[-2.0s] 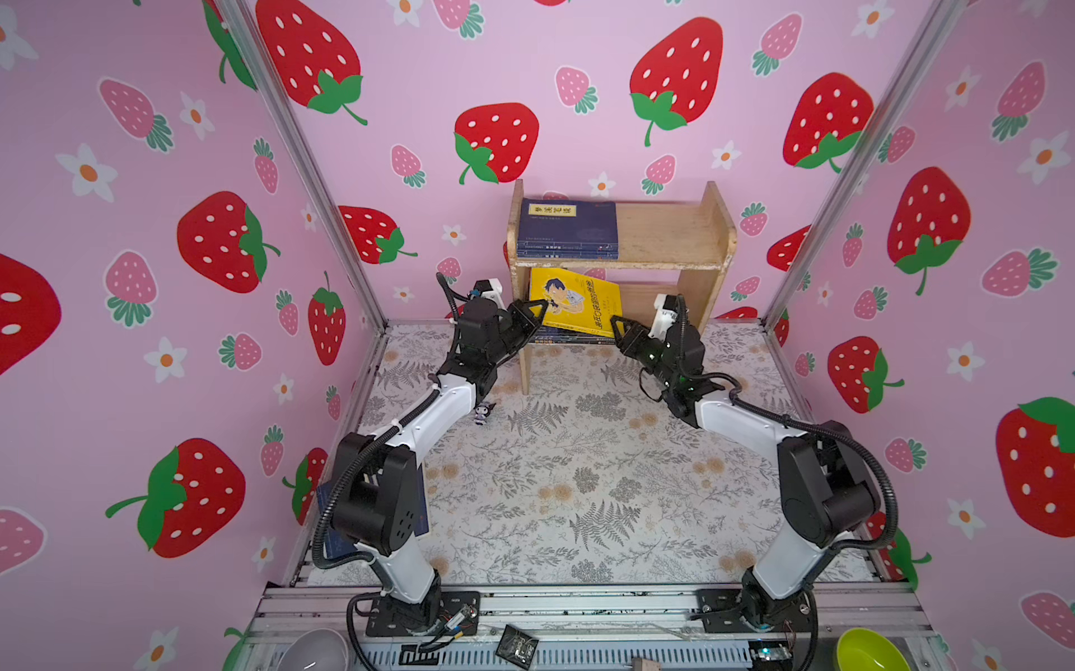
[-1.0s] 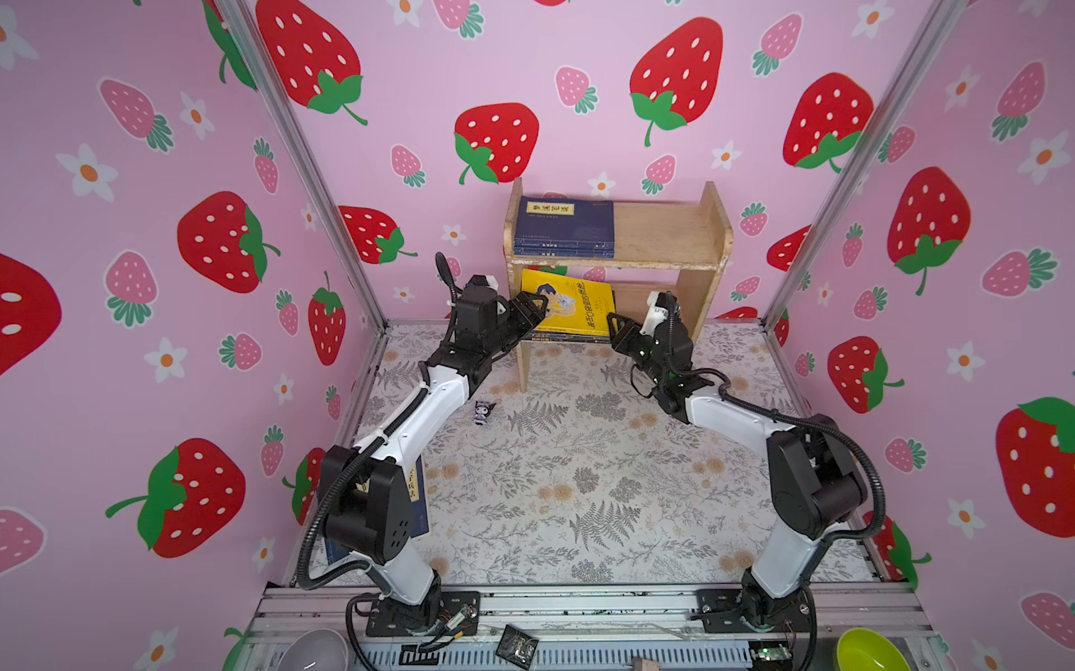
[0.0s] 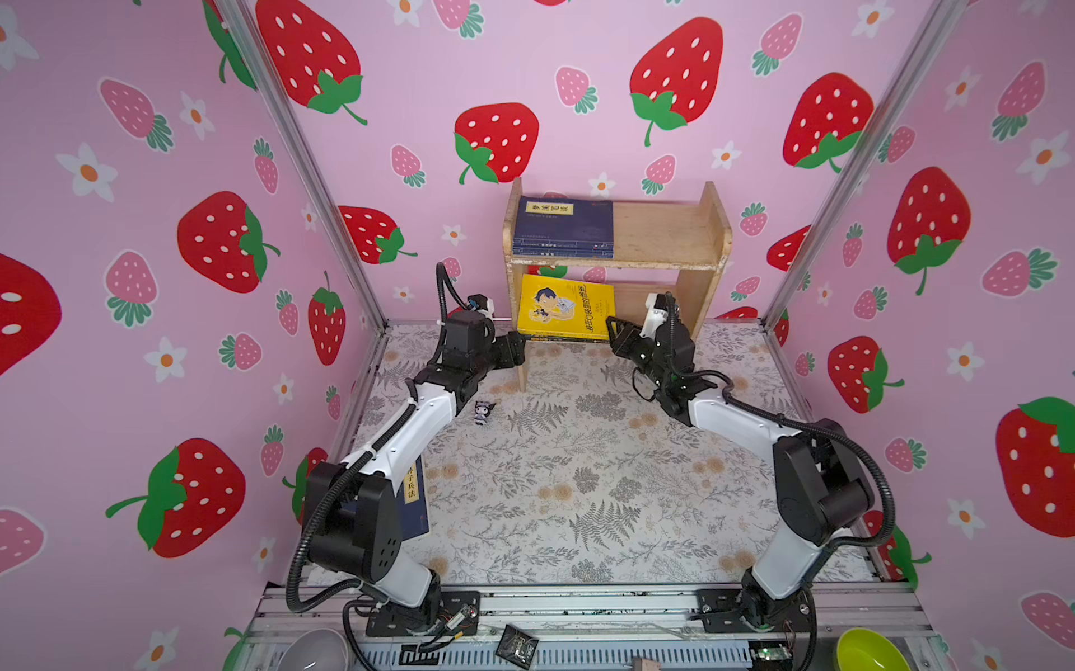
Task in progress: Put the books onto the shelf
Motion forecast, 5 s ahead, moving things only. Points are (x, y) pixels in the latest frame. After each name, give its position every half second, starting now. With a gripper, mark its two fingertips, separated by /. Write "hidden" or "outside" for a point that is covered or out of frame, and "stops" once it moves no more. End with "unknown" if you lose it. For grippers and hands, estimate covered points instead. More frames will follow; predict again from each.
robot's left gripper: (495, 342)/(524, 338) (495, 342)/(521, 337) (499, 336)/(525, 333) (501, 331)/(526, 328) (467, 347)/(500, 339) (362, 458)/(391, 421) (337, 512)/(348, 467) (331, 526)/(341, 481) (326, 533)/(341, 489) (326, 532)/(345, 489) (336, 525)/(356, 482)
robot's right gripper: (606, 318)/(612, 321) (604, 316)/(612, 319) (605, 317)/(612, 319) (605, 316)/(613, 319) (604, 309)/(624, 313) (626, 345)/(654, 345) (626, 368)/(654, 371) (616, 371)/(643, 377) (611, 369)/(637, 375) stops

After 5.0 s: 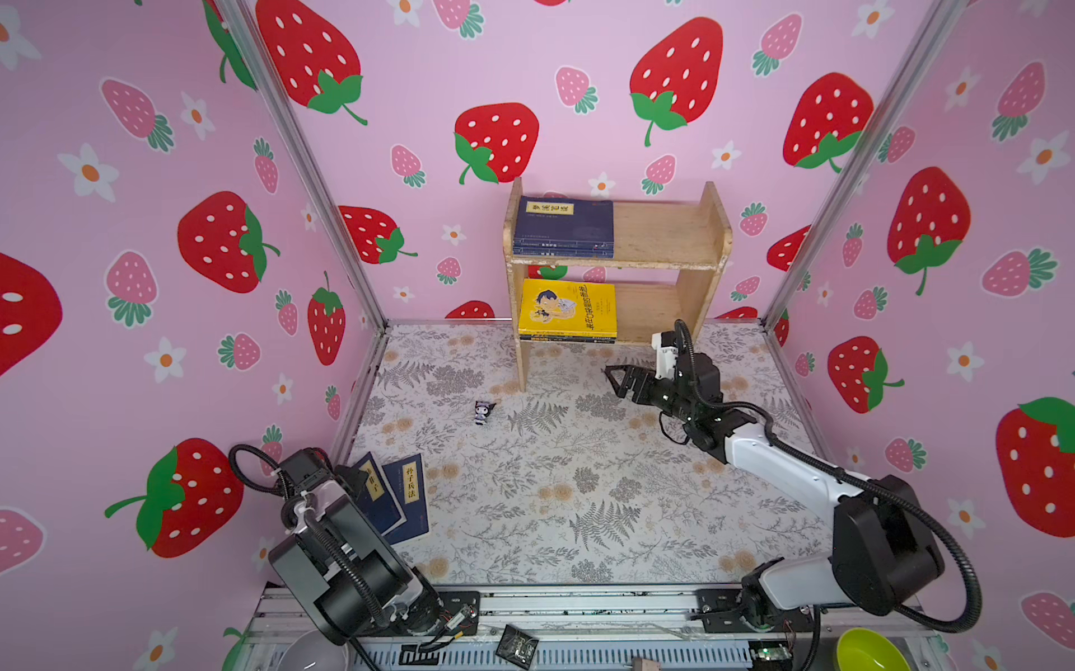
blue book with yellow label: (366, 503) (402, 473) (447, 473) (455, 472) (459, 467) (463, 463) (522, 451) (566, 441) (567, 442) (563, 443) (590, 448)
blue book with yellow label: (395, 502) (404, 503) (428, 515) (435, 512) (441, 506) (448, 500) (507, 475) (553, 458) (559, 458) (559, 458) (590, 460)
robot's left gripper: (335, 526)/(354, 484) (378, 469)/(402, 439) (421, 466)/(446, 439) (393, 488)/(420, 454) (392, 542)/(412, 499) (411, 529)/(429, 490) (476, 492)/(503, 466) (545, 492)/(579, 476) (522, 432)/(562, 430) (524, 422)/(559, 423) (547, 451)/(581, 453)
robot's right gripper: (606, 367)/(632, 373) (607, 367)/(633, 374) (604, 375)/(629, 382) (543, 424)/(567, 425) (491, 415)/(511, 408) (478, 445)/(497, 437) (521, 454)/(540, 445) (595, 438)/(619, 434) (598, 431)/(624, 437) (587, 450)/(610, 463) (599, 437)/(617, 451)

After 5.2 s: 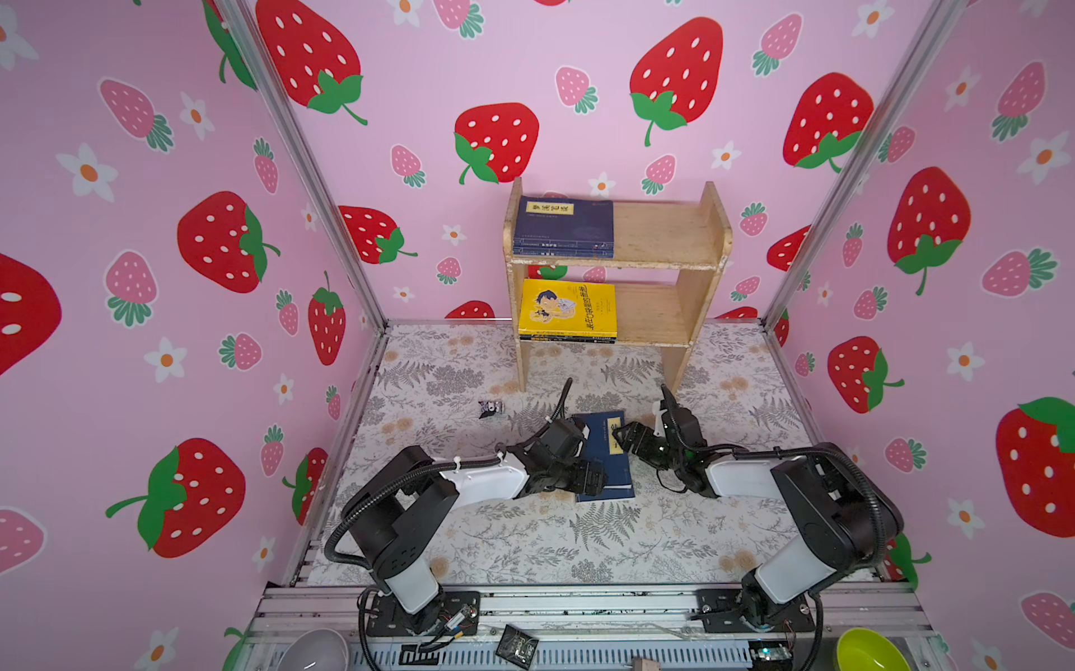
blue book with yellow label: (601, 450) (601, 448) (599, 448) (594, 449) (588, 446) (582, 434) (573, 382) (569, 347) (575, 344) (588, 350) (603, 359)
robot's left gripper: (572, 474)/(606, 480) (564, 461)/(597, 456) (581, 458)/(607, 449) (583, 457)/(603, 449) (581, 459)/(588, 456) (575, 445)/(577, 444) (560, 373)/(562, 372) (573, 354)/(575, 353) (576, 353)/(578, 352) (533, 353)/(558, 337) (543, 362)/(558, 352)
robot's right gripper: (612, 429)/(631, 443) (617, 428)/(632, 434) (606, 430)/(613, 432) (595, 433)/(601, 434) (590, 433)/(597, 434) (585, 391)/(606, 394) (629, 381)/(641, 388) (601, 383)/(601, 391) (585, 370)/(584, 371) (605, 367)/(605, 368) (619, 383)/(619, 383)

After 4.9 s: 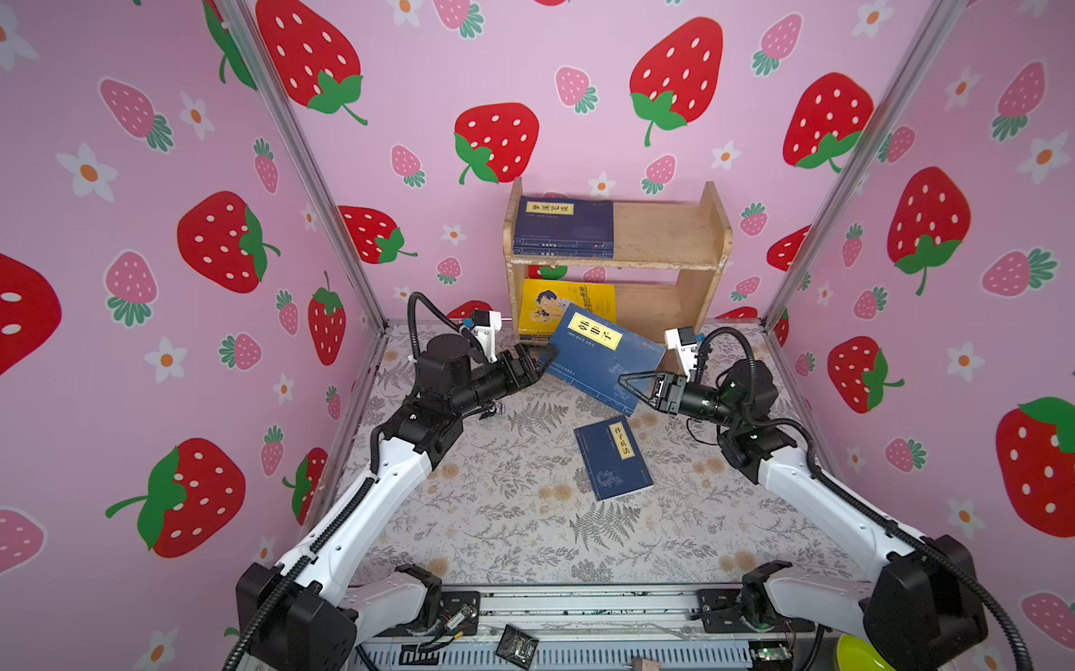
blue book with yellow label: (603, 359) (600, 360) (581, 321) (572, 306) (568, 301) (565, 299) (564, 302) (562, 308) stops
robot's left gripper: (537, 362)/(556, 351) (558, 355)/(560, 354) (545, 320)/(546, 319) (541, 308)/(543, 307) (536, 301)/(537, 300) (532, 299)/(534, 298) (534, 302)/(535, 300) (513, 318)/(523, 302) (505, 330)/(524, 324) (513, 337)/(528, 336) (515, 345)/(526, 344)
robot's right gripper: (619, 381)/(619, 381) (618, 383)/(618, 383) (621, 354)/(623, 359) (634, 330)/(645, 336) (607, 320)/(622, 322) (601, 314)/(617, 315) (591, 306)/(608, 307) stops

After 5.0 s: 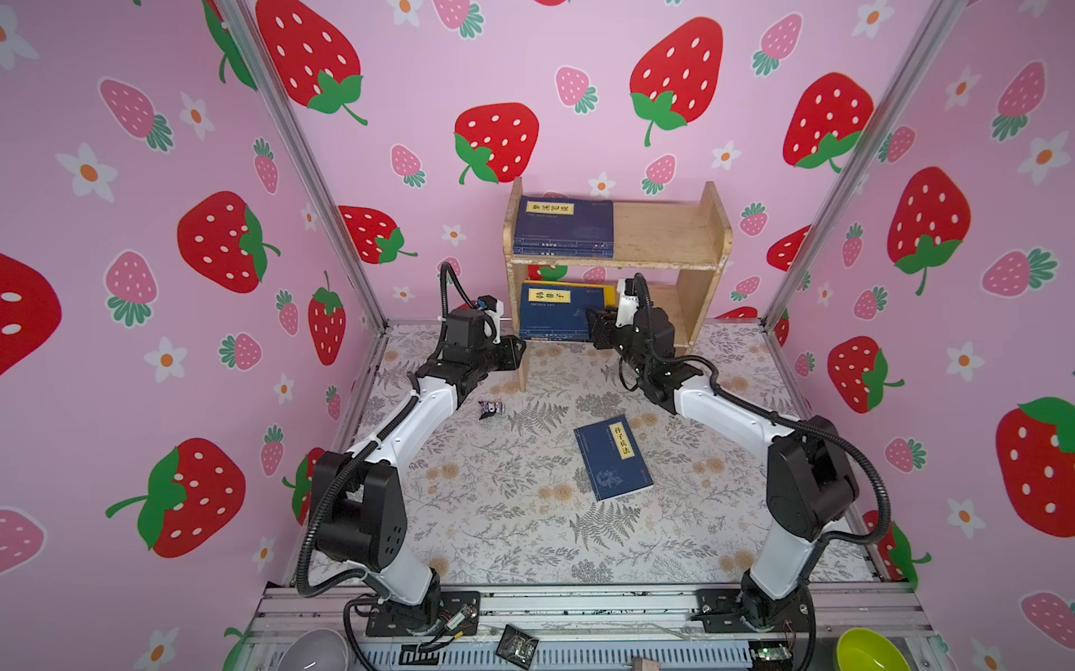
robot's left gripper: (515, 345)/(526, 344) (513, 341)/(524, 339) (518, 341)/(529, 341) (520, 338)/(530, 337) (519, 338)/(529, 337) (519, 338)/(529, 336) (519, 337)/(529, 335) (512, 334)/(522, 332) (502, 352)/(517, 349) (548, 441)/(575, 432) (570, 461)/(595, 447)
robot's right gripper: (586, 306)/(603, 307) (585, 311)/(614, 306) (588, 327)/(618, 317) (583, 336)/(610, 326) (581, 334)/(609, 323) (586, 334)/(612, 325) (585, 329)/(610, 321) (585, 329)/(610, 321) (605, 350)/(637, 339) (622, 430)/(651, 426) (620, 451)/(638, 450)

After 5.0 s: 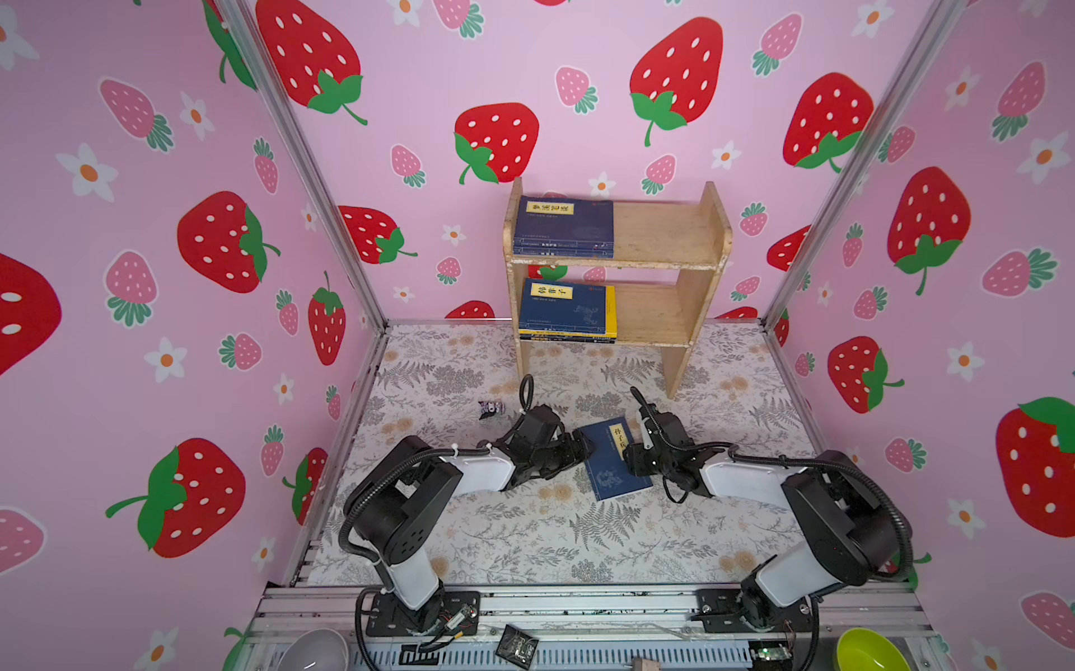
blue book with yellow label: (613, 458) (605, 451) (596, 442) (593, 441) (591, 426) (572, 386) (552, 346) (552, 330) (585, 330) (613, 331) (610, 339)
robot's left gripper: (570, 461)/(595, 447) (582, 444)/(602, 427) (589, 436)/(600, 422) (584, 437)/(586, 435) (577, 411)/(580, 410) (526, 356)/(529, 355) (530, 333)/(532, 332) (535, 332)/(537, 330) (542, 348)/(560, 339) (526, 342)/(542, 333) (554, 344)/(565, 338)
robot's right gripper: (620, 451)/(638, 450) (616, 439)/(625, 440) (600, 438)/(608, 438) (600, 440)/(611, 441) (612, 395)/(640, 399) (609, 370)/(621, 371) (571, 381)/(570, 384) (568, 370)/(566, 372) (596, 361)/(595, 362) (637, 362)/(636, 363) (634, 367)/(634, 368)

